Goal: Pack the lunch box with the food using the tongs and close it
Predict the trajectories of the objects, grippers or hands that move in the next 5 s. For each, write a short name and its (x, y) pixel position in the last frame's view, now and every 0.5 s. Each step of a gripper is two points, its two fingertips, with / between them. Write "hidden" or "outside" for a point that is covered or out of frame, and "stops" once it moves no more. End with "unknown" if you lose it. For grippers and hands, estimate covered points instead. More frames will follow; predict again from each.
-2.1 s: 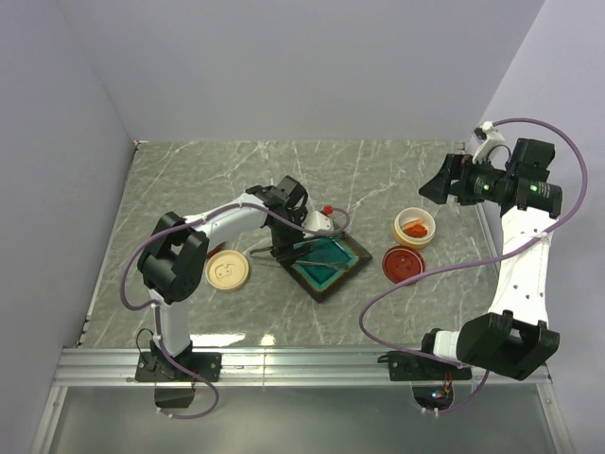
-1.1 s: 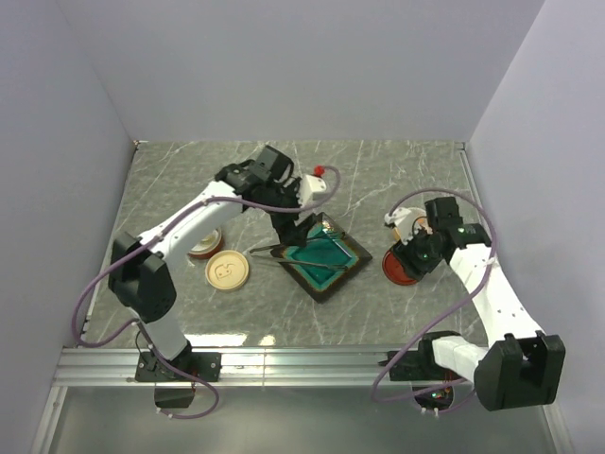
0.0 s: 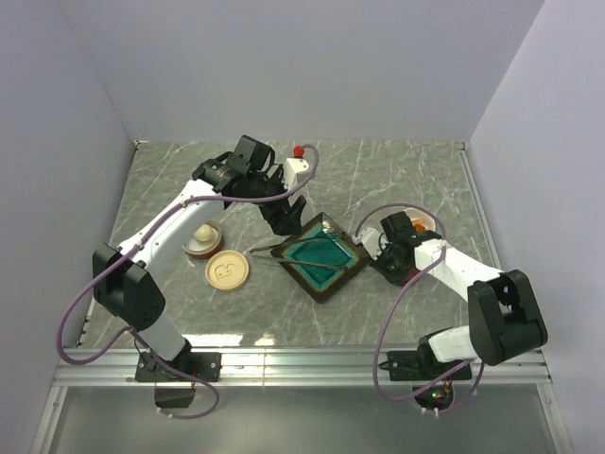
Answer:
red round lid: (403, 265) (394, 245) (385, 226) (361, 207) (346, 198) (345, 196) stops
robot's left gripper: (290, 210)/(302, 233) (290, 207)/(302, 229) (285, 186)/(300, 212) (285, 188)/(295, 220) (295, 191)/(305, 230) (323, 192)/(334, 223) (331, 194)/(337, 210) (334, 208)/(334, 209) (333, 200)/(333, 200) stops
robot's right gripper: (389, 282)/(392, 277) (387, 283)/(387, 283) (383, 242)/(383, 242) (354, 229)/(354, 229) (347, 220)/(347, 220) (345, 217)/(345, 217) (344, 220)/(344, 220) (343, 224)/(343, 216) (339, 208)/(354, 188) (340, 187)/(361, 178) (343, 188)/(355, 184)

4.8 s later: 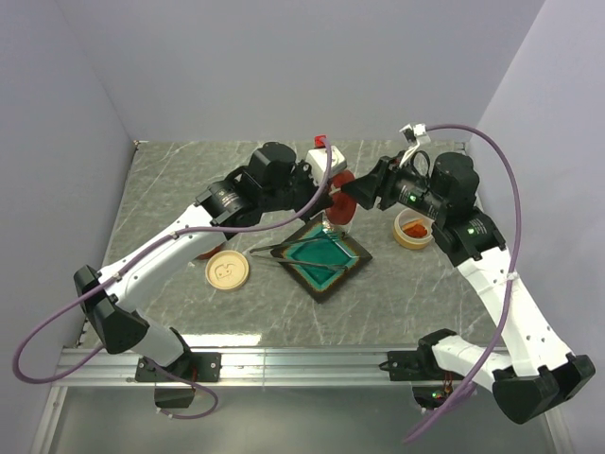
red round lid: (341, 198) (339, 197) (332, 199) (326, 198) (325, 197) (302, 189) (232, 208) (201, 224) (197, 230) stops
robot's left gripper: (333, 202)/(333, 202) (332, 203)/(333, 204) (324, 200)/(325, 201) (321, 192)/(323, 194) (323, 188)/(324, 189) (302, 180)/(303, 181) (226, 197)/(227, 197) (195, 218)/(196, 218) (196, 221)/(197, 221) (196, 225)/(197, 225) (196, 227)/(197, 228)
robot's right gripper: (342, 185)/(355, 180) (343, 193)/(354, 190) (337, 199)/(341, 198) (336, 194)/(337, 196) (337, 192)/(337, 194) (340, 193)/(346, 200) (344, 211)/(361, 208) (351, 223)/(371, 214) stops

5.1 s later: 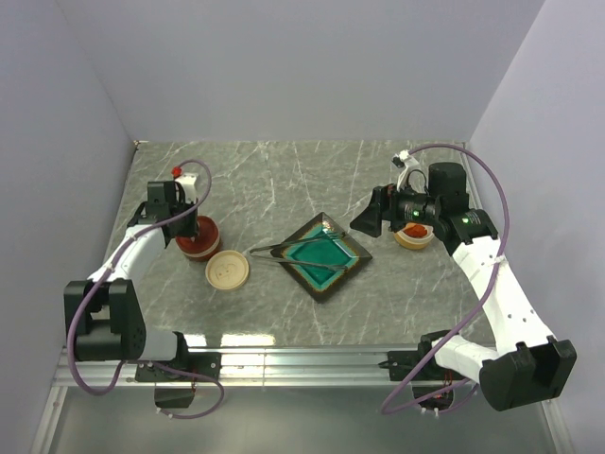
red round lid: (197, 235) (199, 237) (200, 231) (200, 222) (199, 216) stops
red round container: (200, 241) (201, 242) (202, 236) (202, 227) (201, 221) stops
robot's left gripper: (196, 227)/(197, 227) (199, 230)/(200, 230) (201, 225)/(202, 225) (201, 217)/(201, 217) (196, 212)/(201, 214) (193, 219)/(204, 223) (193, 215)/(209, 220) (208, 222)/(220, 233) (215, 279)/(214, 292) (217, 280)/(215, 289) (218, 285)/(217, 287)
robot's right gripper: (351, 223)/(371, 214) (351, 225)/(371, 216) (351, 225)/(371, 216) (351, 225)/(371, 216) (350, 225)/(370, 217) (350, 225)/(369, 217) (350, 226)/(369, 217) (351, 233)/(371, 223) stops

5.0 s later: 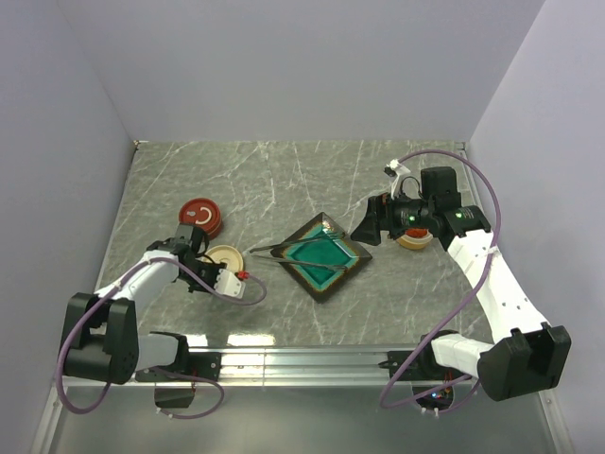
cream round lid: (222, 264) (222, 269) (240, 217) (257, 180) (265, 167) (273, 174) (276, 181) (276, 186) (277, 192) (275, 196) (275, 180)
robot's left gripper: (218, 285)/(217, 287) (219, 290)/(219, 290) (237, 251)/(237, 251) (260, 198)/(260, 198) (263, 190)/(263, 190) (268, 200)/(268, 200) (273, 207)/(273, 207) (275, 213)/(275, 213) (274, 219)/(274, 219) (273, 224)/(273, 224) (273, 209)/(273, 209)
robot's right gripper: (352, 235)/(371, 226) (351, 235)/(371, 226) (347, 224)/(366, 217) (338, 192)/(351, 186) (309, 173)/(314, 163) (291, 164)/(295, 161) (289, 165)/(289, 174) (286, 172)/(284, 188) (287, 170)/(284, 187) (282, 182)/(282, 187) (286, 193)/(286, 193)

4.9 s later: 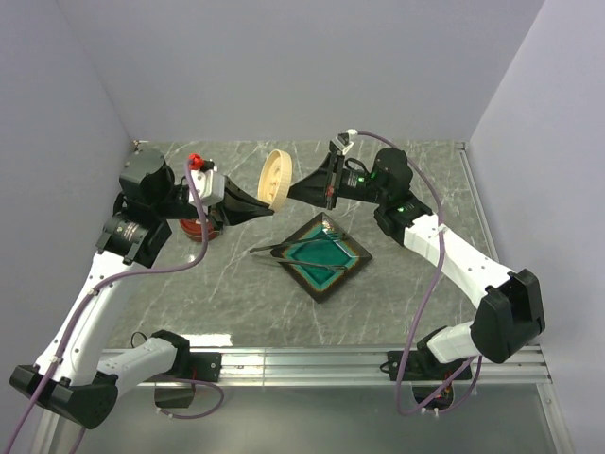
cream round lid: (275, 181) (276, 181) (278, 189) (275, 195) (273, 203) (278, 194) (276, 173) (276, 162) stops
robot's left gripper: (273, 210)/(273, 210) (274, 211)/(274, 211) (273, 218)/(273, 218) (273, 226)/(273, 226) (271, 234)/(271, 234) (273, 226)/(273, 226) (274, 203)/(274, 203) (272, 191)/(272, 191) stops
robot's right gripper: (286, 192)/(286, 192) (290, 178)/(289, 188) (289, 169)/(287, 181) (283, 179)/(281, 188) (282, 190)/(283, 193) (288, 203)/(289, 204) (306, 193)/(311, 194) (326, 199)/(333, 182) (313, 185)/(324, 158) (290, 182)/(301, 156) (283, 172)/(289, 158)

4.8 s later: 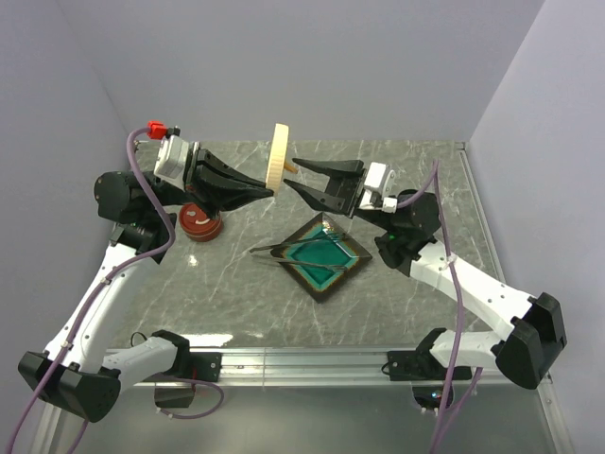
cream round lid: (277, 159) (278, 161) (301, 165) (361, 188) (409, 209) (424, 217) (419, 218) (418, 220) (417, 223) stops
robot's left gripper: (272, 189)/(272, 189) (273, 189)/(273, 189) (266, 156)/(272, 195) (253, 145)/(272, 166) (247, 165)/(269, 180) (239, 171)/(264, 181) stops
robot's right gripper: (284, 178)/(292, 158) (287, 163)/(287, 163) (307, 161)/(307, 161) (373, 185)/(373, 185) (421, 211)/(421, 211) (428, 216)/(428, 216) (424, 214)/(424, 214) (420, 217)/(420, 217) stops

